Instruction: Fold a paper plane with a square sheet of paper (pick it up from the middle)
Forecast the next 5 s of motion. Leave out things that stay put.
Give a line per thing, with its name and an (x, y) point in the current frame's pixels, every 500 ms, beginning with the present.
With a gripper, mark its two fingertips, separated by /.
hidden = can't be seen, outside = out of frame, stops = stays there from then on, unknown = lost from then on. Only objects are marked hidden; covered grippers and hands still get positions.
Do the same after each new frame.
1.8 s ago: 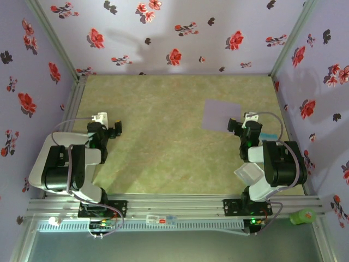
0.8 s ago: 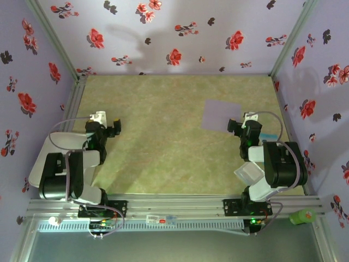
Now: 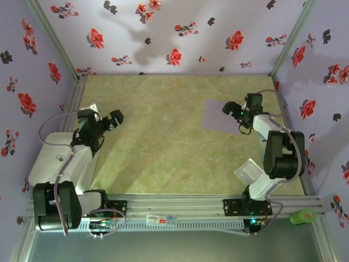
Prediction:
purple paper sheet: (221, 116) (216, 119) (211, 123) (205, 128) (198, 135) (191, 142) (184, 147) (182, 150) stops
robot's left gripper: (103, 121)/(119, 113) (130, 127)/(145, 123) (134, 131)/(150, 126) (143, 134)/(159, 131) (156, 134)/(172, 131) (157, 135)/(174, 132) (155, 135)/(172, 132) (158, 134)/(173, 131) (179, 138)/(195, 137) (175, 145)/(191, 146) (174, 148)/(190, 149)
robot's right gripper: (226, 109)/(240, 119) (219, 110)/(230, 120) (212, 114)/(225, 121) (195, 129)/(207, 136) (194, 126)/(206, 133) (192, 133)/(203, 140) (185, 140)/(195, 148) (189, 139)/(199, 149) (214, 137)/(224, 149) (215, 140)/(227, 152) (212, 137)/(225, 149)

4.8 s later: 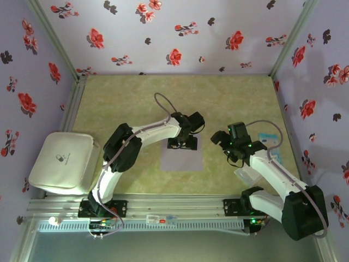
purple paper sheet: (182, 152) (182, 152) (182, 152) (181, 152) (181, 151) (181, 151) (181, 150) (180, 149) (179, 148) (180, 141) (185, 139)
robot's left gripper: (174, 147)/(191, 148) (173, 150)/(189, 151) (173, 150)/(189, 151) (173, 149)/(189, 151) (172, 149)/(188, 149) (172, 149)/(188, 149) (173, 149)/(188, 150) (176, 148)/(185, 149) (175, 147)/(182, 147) (177, 139)/(183, 139) (179, 136)/(186, 134)

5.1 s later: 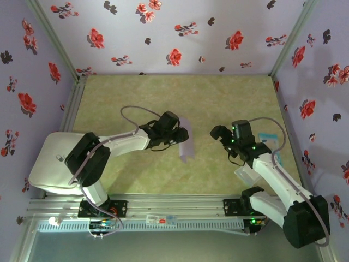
purple paper sheet: (186, 139) (192, 140) (192, 144) (188, 147) (186, 148) stops
robot's left gripper: (180, 138)/(187, 136) (190, 138)/(195, 135) (185, 145)/(191, 142) (178, 147)/(188, 143) (175, 148)/(185, 145) (173, 147)/(182, 144) stops
robot's right gripper: (214, 133)/(226, 145) (211, 131)/(221, 142) (208, 134)/(218, 144) (207, 134)/(217, 145) (205, 135)/(215, 146) stops

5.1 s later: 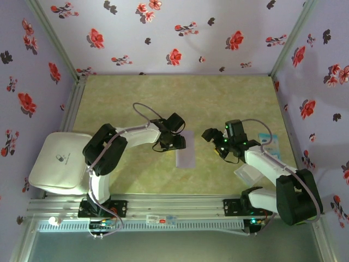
robot's right gripper: (204, 137)/(214, 148) (204, 137)/(214, 148) (204, 137)/(214, 148) (204, 137)/(214, 148) (202, 139)/(211, 149) (201, 140)/(210, 150) (200, 141)/(209, 150) (199, 141)/(208, 149) (198, 140)/(206, 148) stops

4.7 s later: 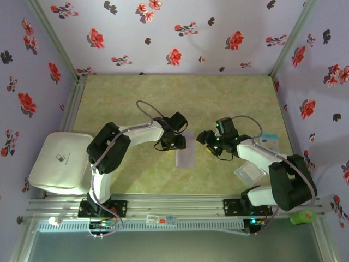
robot's right gripper: (198, 140)/(205, 147) (199, 139)/(207, 146) (199, 140)/(206, 146) (198, 144)/(200, 146) (197, 147)/(198, 147) (196, 149)/(196, 149) (196, 149)/(196, 149) (195, 148)/(196, 148) (199, 144)/(199, 144) (196, 146)/(196, 146) (191, 147)/(191, 147)

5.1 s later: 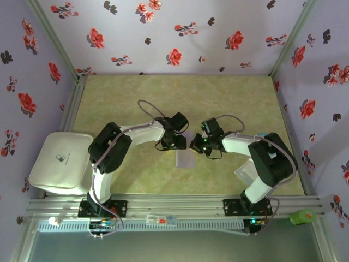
robot's left gripper: (172, 149)/(182, 148) (172, 149)/(182, 148) (172, 149)/(182, 148) (172, 148)/(183, 147) (177, 137)/(177, 137) (184, 144)/(184, 144) (181, 149)/(181, 149) (178, 150)/(178, 150) (180, 150)/(181, 150) (180, 154)/(180, 154) (182, 155)/(183, 155)

